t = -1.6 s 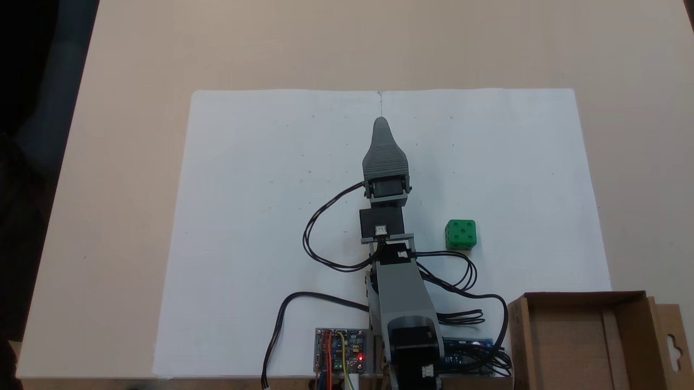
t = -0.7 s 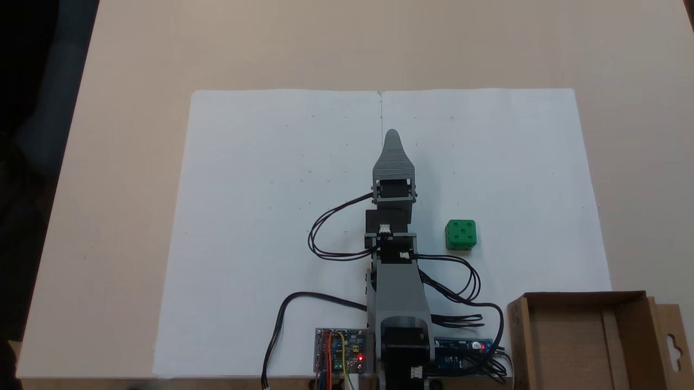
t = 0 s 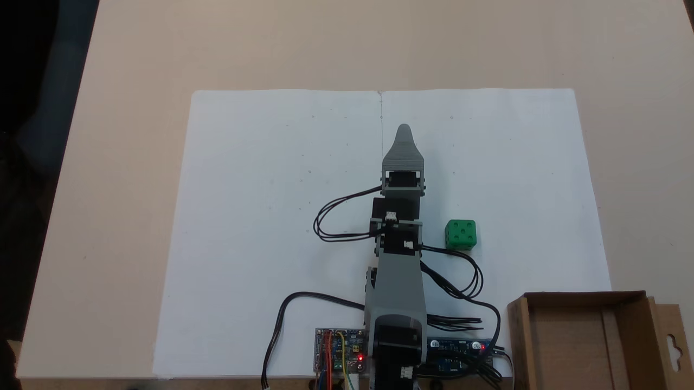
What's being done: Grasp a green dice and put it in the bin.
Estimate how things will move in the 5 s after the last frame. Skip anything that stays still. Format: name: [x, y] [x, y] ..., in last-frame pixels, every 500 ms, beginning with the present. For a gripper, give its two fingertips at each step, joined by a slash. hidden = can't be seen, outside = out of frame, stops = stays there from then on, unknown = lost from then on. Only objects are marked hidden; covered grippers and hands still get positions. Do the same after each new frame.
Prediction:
gray robot gripper: [404, 125]/[404, 129] [450, 150]/[449, 155] [503, 178]/[500, 183] [545, 205]/[520, 220] [527, 208]/[475, 244] [509, 205]/[461, 250] [485, 207]/[452, 253] [472, 209]/[448, 254] [464, 206]/[449, 253] stops

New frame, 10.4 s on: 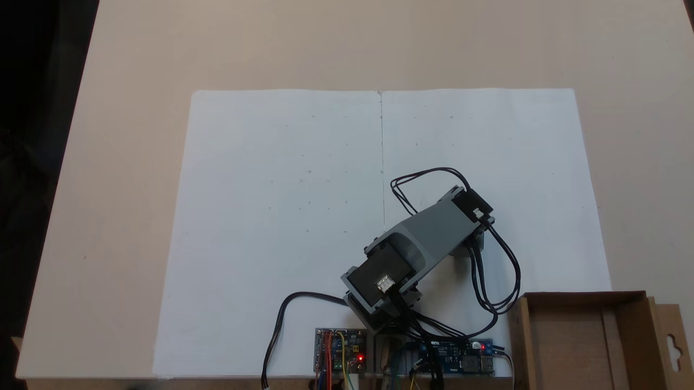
green dice: hidden hidden hidden hidden [618, 221] [655, 280] hidden [599, 368] stops
gray robot gripper: [463, 221]/[459, 248] [465, 218]/[460, 245] [477, 200]/[472, 228] [538, 174]/[529, 203] [637, 205]/[621, 232] [653, 292]/[633, 311] [632, 311]/[612, 323] [676, 266]/[664, 275] [641, 125]/[635, 132] [513, 44]/[511, 50] [412, 75]/[411, 80]

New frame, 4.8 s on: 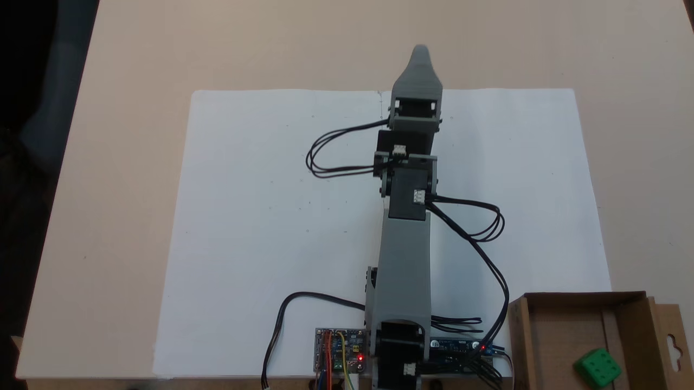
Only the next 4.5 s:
gray robot gripper: [422, 46]/[421, 51] [397, 120]/[397, 125] [396, 128]/[396, 132] [396, 126]/[396, 130] [397, 118]/[397, 122] [398, 117]/[398, 121] [398, 117]/[398, 121] [400, 117]/[400, 121] [404, 117]/[404, 121] [408, 117]/[408, 121]

